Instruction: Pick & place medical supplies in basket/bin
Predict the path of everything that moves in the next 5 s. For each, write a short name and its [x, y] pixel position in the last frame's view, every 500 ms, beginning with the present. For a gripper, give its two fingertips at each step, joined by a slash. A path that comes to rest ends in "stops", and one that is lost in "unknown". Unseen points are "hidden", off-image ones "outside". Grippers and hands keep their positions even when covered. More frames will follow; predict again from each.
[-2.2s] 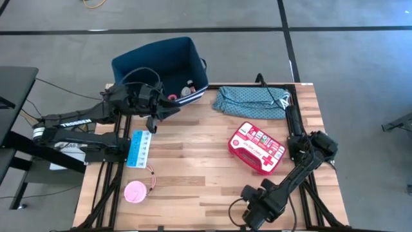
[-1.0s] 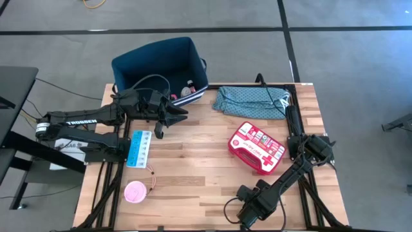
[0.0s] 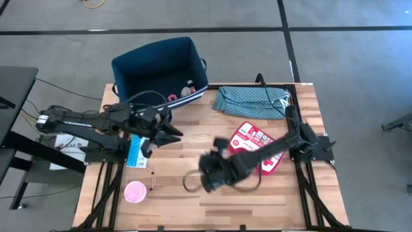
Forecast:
robot's left gripper: [182, 134]/[180, 138] [158, 126]/[155, 131] [163, 125]/[162, 130] [163, 122]/[162, 127] [164, 123]/[163, 127] [178, 135]/[178, 139] [160, 159]/[163, 161] [153, 183]/[155, 186] [151, 187]/[153, 190] [155, 185]/[157, 189] [151, 186]/[153, 189]
robot's right gripper: [205, 155]/[205, 154] [179, 77]/[180, 76] [172, 75]/[174, 72] [171, 67]/[175, 59] [186, 85]/[188, 76] [215, 107]/[217, 98] [221, 122]/[223, 113] [221, 131]/[223, 123] stops

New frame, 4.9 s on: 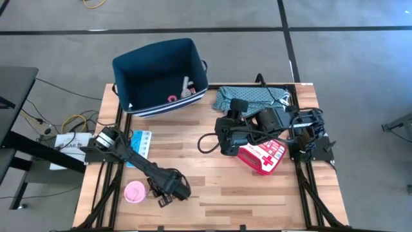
round pink container with cord: [135, 191] [135, 191] [135, 191] [135, 192] [134, 192] [133, 193] hidden [190, 91] [176, 82] [160, 93] [158, 100]
robot's left gripper: [151, 186]/[153, 190] [151, 186]/[152, 190] [151, 187]/[152, 190] [149, 186]/[151, 190] [147, 186]/[149, 189] [151, 184]/[152, 185] [185, 147]/[185, 148] [183, 82]/[183, 82] [163, 70]/[164, 70] [158, 75]/[160, 77] [173, 58]/[176, 62]
robot's right gripper: [221, 128]/[222, 119] [221, 128]/[222, 119] [221, 128]/[222, 119] [221, 128]/[222, 119] [221, 128]/[222, 119] [221, 128]/[222, 119] [221, 131]/[223, 123] [223, 145]/[224, 137] [227, 159]/[227, 150] [230, 171]/[232, 162] [225, 169]/[228, 160]

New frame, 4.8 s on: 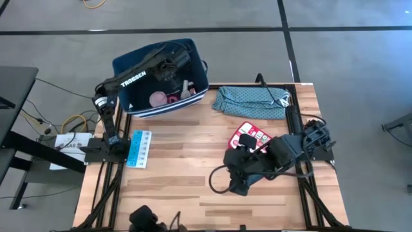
red first aid kit: [256, 148] [256, 148] [256, 148] [256, 148] [256, 148] [256, 148] [256, 148] [256, 148] [257, 148] [256, 150] [223, 162]
robot's left gripper: [163, 68]/[166, 71] [197, 64]/[199, 67] [211, 74]/[212, 79] [206, 74]/[208, 78] [204, 75]/[206, 80] [198, 80]/[200, 84] [194, 82]/[196, 86] [189, 90]/[191, 95] [173, 122]/[174, 128] [167, 156]/[169, 161] [163, 164]/[164, 169]
robot's right gripper: [228, 169]/[230, 160] [234, 167]/[238, 159] [249, 159]/[253, 153] [251, 159]/[255, 152] [240, 166]/[243, 159] [244, 165]/[247, 158] [241, 167]/[244, 160] [242, 164]/[246, 157] [248, 164]/[251, 158] [249, 166]/[251, 164] [220, 180]/[221, 178]

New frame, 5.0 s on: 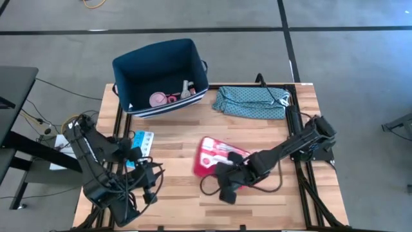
red first aid kit: [223, 162] [181, 90] [173, 71] [175, 78] [174, 81] stops
blue and white pill organizer: [140, 150] [140, 150] [140, 150] [140, 150] [140, 150] [140, 150] [140, 150] [140, 150] [147, 150] [176, 166] [176, 166]
robot's left gripper: [163, 164]/[164, 169] [162, 165]/[164, 170] [160, 168]/[161, 173] [160, 169]/[161, 174] [160, 169]/[162, 174] [159, 170]/[161, 175] [158, 172]/[160, 175] [137, 156]/[139, 157] [152, 158]/[152, 158] [176, 165]/[176, 166] [168, 180]/[168, 180]
robot's right gripper: [220, 180]/[221, 178] [182, 121]/[182, 119] [169, 87]/[170, 85] [171, 86]/[173, 82] [165, 88]/[167, 81] [178, 106]/[179, 98] [206, 137]/[207, 130] [212, 154]/[213, 148] [213, 158]/[214, 151] [216, 163]/[217, 157] [225, 185]/[226, 177]

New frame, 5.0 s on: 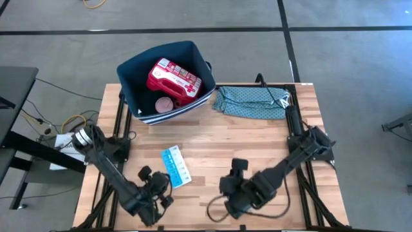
robot's left gripper: [168, 180]/[168, 180] [172, 177]/[172, 178] [169, 170]/[170, 170] [170, 171]/[170, 171] [169, 173]/[169, 173] [169, 174]/[169, 174] [156, 172]/[156, 172] [160, 173]/[160, 173] [164, 170]/[164, 170] [168, 169]/[168, 169] [172, 171]/[172, 171]
robot's right gripper: [225, 185]/[226, 177] [220, 205]/[219, 194] [219, 191]/[217, 181] [222, 165]/[221, 156] [227, 149]/[227, 139] [219, 150]/[220, 141] [202, 158]/[203, 151] [189, 162]/[192, 156] [188, 161]/[193, 156] [178, 167]/[182, 163] [179, 171]/[184, 166]

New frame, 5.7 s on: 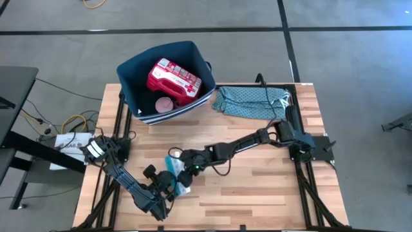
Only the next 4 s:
blue and white pill organizer: [178, 173] [184, 174] [187, 175] [191, 153] [191, 70] [183, 70] [193, 79] stops
robot's left gripper: [171, 177]/[171, 177] [178, 180]/[178, 180] [177, 180]/[178, 180] [177, 187]/[177, 187] [182, 179]/[182, 179] [176, 167]/[176, 167] [170, 157]/[170, 157] [152, 134]/[153, 134] [141, 120]/[141, 120]
robot's right gripper: [178, 182]/[182, 176] [181, 178]/[185, 172] [186, 178]/[188, 175] [190, 159]/[192, 154] [190, 76]/[194, 71] [179, 69]/[183, 66] [180, 77]/[185, 71] [185, 77]/[189, 69] [212, 94]/[213, 87]

